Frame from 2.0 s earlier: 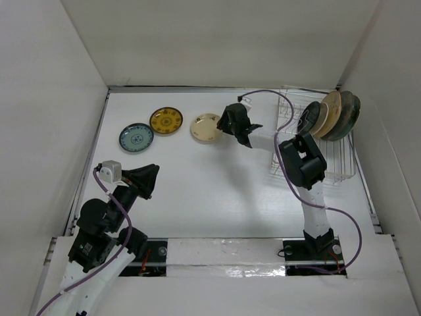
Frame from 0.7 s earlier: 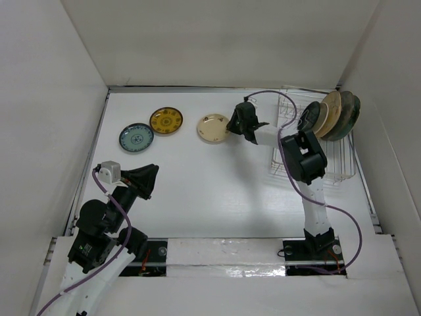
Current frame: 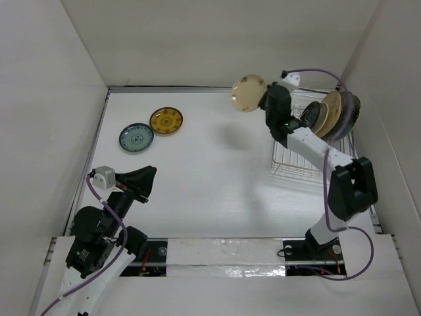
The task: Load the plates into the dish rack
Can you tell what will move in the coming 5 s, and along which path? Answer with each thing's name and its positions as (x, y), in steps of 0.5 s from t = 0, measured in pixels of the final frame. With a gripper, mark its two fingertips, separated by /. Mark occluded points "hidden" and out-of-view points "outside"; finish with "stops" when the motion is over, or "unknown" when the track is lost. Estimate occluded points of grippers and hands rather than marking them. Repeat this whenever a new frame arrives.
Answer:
cream floral plate: (249, 93) hidden hidden (302, 117) (302, 117) (302, 117) (302, 117) (302, 117) (302, 117) (302, 117) hidden
yellow patterned plate: (166, 120) (166, 120) (166, 120) (166, 120) (166, 120) (166, 120) (165, 120) (171, 123) (204, 116) (297, 84) hidden
robot's right gripper: (269, 93)/(269, 93) (333, 100)/(333, 100) (325, 107)/(325, 107) (305, 113)/(312, 113) (259, 87)/(267, 88) (184, 126)/(197, 125) (174, 121)/(181, 124) (181, 127)/(181, 127) (204, 118)/(204, 119) (322, 101)/(322, 101) (320, 109)/(320, 109)

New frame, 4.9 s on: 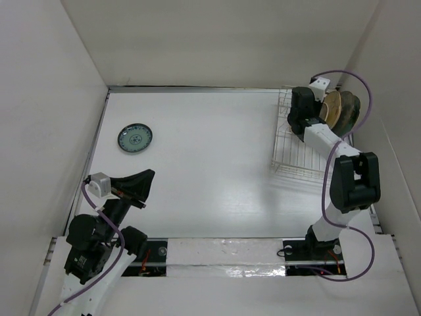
blue patterned plate: (135, 138) (135, 138) (135, 138) (135, 138) (135, 138) (134, 137) (133, 137) (143, 147) (181, 130) (273, 88) hidden
robot's left gripper: (152, 168)/(153, 168) (152, 168)/(153, 168) (152, 168)/(153, 168) (151, 167)/(151, 167) (151, 165)/(151, 165) (149, 164)/(149, 164) (146, 164)/(146, 164) (145, 164)/(145, 164) (146, 164)/(146, 164) (148, 166)/(148, 166) (152, 167)/(153, 167)
robot's right gripper: (321, 110)/(321, 110) (306, 116)/(306, 116) (291, 100)/(301, 102) (182, 120)/(183, 120) (149, 139)/(158, 141) (149, 138)/(153, 141) (151, 141)/(151, 141) (162, 147)/(162, 147) (200, 130)/(200, 130) (289, 97)/(289, 97) (322, 106)/(322, 106)

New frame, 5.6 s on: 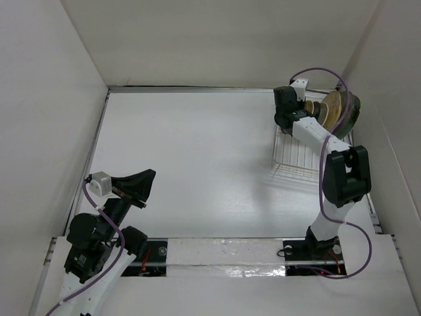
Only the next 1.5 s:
robot's left gripper: (153, 168)/(153, 168) (151, 167)/(155, 169) (148, 161)/(158, 163) (152, 156)/(163, 157)
robot's right gripper: (301, 114)/(301, 114) (287, 111)/(302, 114) (228, 132)/(241, 129) (228, 152)/(230, 151)

